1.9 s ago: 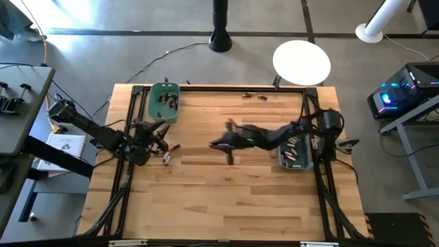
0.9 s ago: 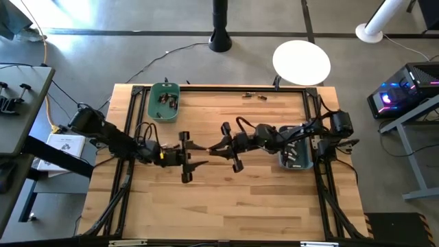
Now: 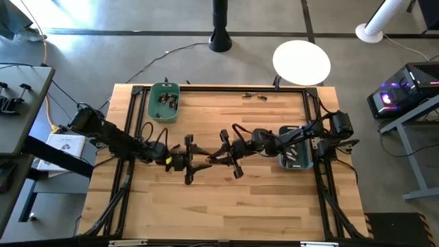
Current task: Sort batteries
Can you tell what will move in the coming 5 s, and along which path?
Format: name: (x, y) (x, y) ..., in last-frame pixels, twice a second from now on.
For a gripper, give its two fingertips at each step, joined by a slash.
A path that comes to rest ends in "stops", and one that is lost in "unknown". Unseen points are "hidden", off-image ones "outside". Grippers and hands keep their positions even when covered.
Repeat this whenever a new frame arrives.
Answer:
black and copper battery: (209, 160) (209, 158) (210, 159) (210, 160) (211, 161) (209, 162) (207, 163) (207, 163) (207, 163) (203, 155) (193, 134)
robot's left gripper: (212, 156)/(212, 166) (209, 157)/(210, 165) (209, 156)/(210, 163) (210, 156)/(210, 163) (211, 156)/(210, 164) (211, 156)/(211, 164) (210, 158)/(210, 165) (209, 158)/(209, 164) (209, 164)/(209, 166) (209, 165)/(209, 167) (204, 158)/(204, 159)
robot's right gripper: (209, 160)/(208, 158) (208, 158)/(208, 156) (210, 159)/(210, 158) (212, 160)/(212, 159) (213, 161)/(212, 160) (210, 163)/(210, 161) (208, 165)/(208, 164) (207, 163)/(207, 162) (208, 164)/(207, 162) (208, 162)/(207, 155) (216, 150)/(216, 142)

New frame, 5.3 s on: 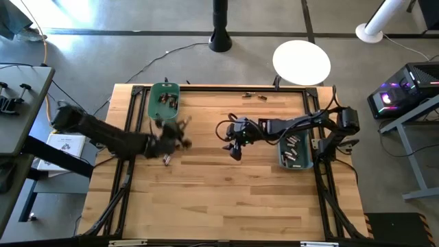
black and copper battery: (187, 121) hidden hidden hidden (167, 102) stops
robot's left gripper: (186, 121)/(188, 122) (166, 106)/(167, 107) (169, 103)/(170, 104) (168, 94)/(173, 99) (175, 93)/(181, 99) (176, 122)/(181, 128) (175, 130)/(180, 137) (174, 130)/(179, 137) (172, 130)/(177, 136) (169, 133)/(174, 140) (173, 135)/(178, 142)
robot's right gripper: (223, 148)/(225, 140) (219, 152)/(220, 144) (219, 153)/(220, 144) (219, 153)/(220, 144) (215, 154)/(215, 145) (191, 162)/(188, 153) (174, 154)/(172, 146) (178, 149)/(177, 145) (182, 148)/(182, 147) (195, 152)/(195, 151) (220, 143)/(221, 142)

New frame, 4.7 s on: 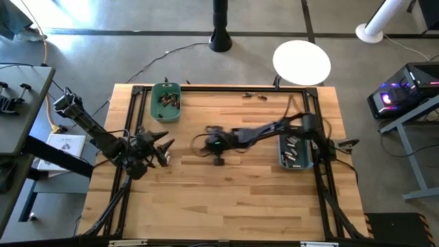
black and copper battery: hidden hidden (209, 146) (207, 142) (204, 137) (201, 132) hidden hidden hidden (171, 101) (171, 101)
robot's left gripper: (169, 132)/(174, 139) (185, 145)/(187, 154) (195, 137)/(197, 147) (204, 141)/(205, 152) (204, 152)/(204, 154) (204, 129)/(205, 130) (174, 99)/(176, 100) (172, 103)/(173, 104) (171, 102)/(174, 104) (164, 91)/(170, 95) (172, 130)/(175, 135)
robot's right gripper: (207, 149)/(207, 148) (228, 137)/(228, 136) (215, 147)/(214, 146) (204, 150)/(204, 148) (204, 153)/(203, 150) (215, 143)/(216, 138) (217, 149)/(217, 144) stops

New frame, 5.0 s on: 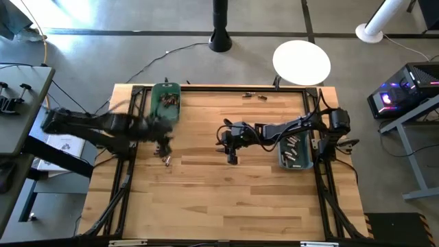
silver battery: (165, 157) (165, 157) (165, 157) (165, 157) (165, 157) hidden hidden (176, 162) (187, 166) (197, 169) (207, 173)
silver battery: (167, 161) (167, 161) (167, 161) (167, 161) (167, 161) (167, 161) hidden (180, 163) (192, 165) (204, 168) (215, 170)
robot's left gripper: (172, 130)/(175, 135) (153, 157)/(156, 161) (152, 153)/(155, 160) (151, 153)/(155, 160) (155, 154)/(157, 161) (155, 149)/(159, 156) (159, 152)/(162, 159) (162, 158)/(164, 163) (182, 150)/(182, 151) (171, 106)/(172, 107) (169, 107)/(170, 108)
robot's right gripper: (216, 151)/(216, 145) (215, 154)/(214, 148) (215, 153)/(214, 148) (215, 153)/(214, 148) (215, 154)/(214, 148) (215, 154)/(214, 149) (215, 156)/(214, 150) (215, 158)/(214, 153) (219, 160)/(218, 155) (214, 158)/(213, 152) (213, 157)/(212, 151)

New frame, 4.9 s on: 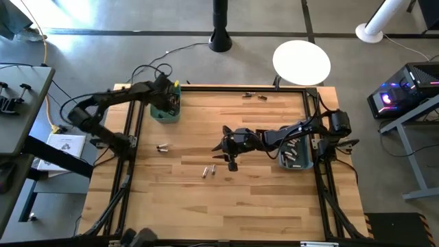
silver battery: (205, 172) (214, 176) (222, 179) (228, 182) (233, 184) (235, 185) stops
silver battery: (213, 169) (224, 172) hidden hidden hidden hidden hidden hidden hidden hidden (297, 153)
robot's left gripper: (168, 108)/(169, 108) (169, 102)/(173, 105) (173, 101)/(178, 104) (180, 106)/(185, 112) (182, 112)/(188, 118) (191, 118)/(197, 124) (193, 118)/(199, 123) (193, 118)/(199, 124) (193, 118)/(199, 124) (194, 122)/(199, 128) (194, 122)/(199, 128)
robot's right gripper: (213, 157)/(212, 151) (214, 158)/(214, 152) (233, 172)/(230, 166) (242, 176)/(238, 171) (244, 153)/(244, 152) (292, 150)/(293, 149) (292, 153)/(293, 152) (291, 154)/(296, 151) (264, 149)/(267, 142) (244, 184)/(240, 178) (241, 185)/(238, 182)

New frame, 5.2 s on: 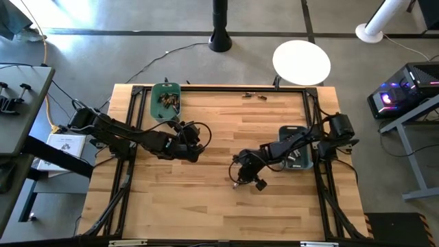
silver battery: (237, 184) hidden hidden hidden hidden (291, 153) hidden hidden hidden hidden hidden
robot's left gripper: (194, 122)/(199, 128) (194, 122)/(199, 128) (194, 121)/(199, 127) (194, 121)/(199, 127) (194, 121)/(199, 127) (195, 125)/(199, 132) (169, 146)/(170, 153) (161, 151)/(163, 158) (165, 148)/(167, 155) (167, 151)/(169, 157) (167, 151)/(169, 157)
robot's right gripper: (239, 182)/(238, 182) (263, 155)/(263, 154) (299, 154)/(300, 154) (296, 154)/(297, 154) (293, 151)/(297, 147) (284, 139)/(290, 134) (255, 123)/(261, 117) (247, 130)/(252, 124) stops

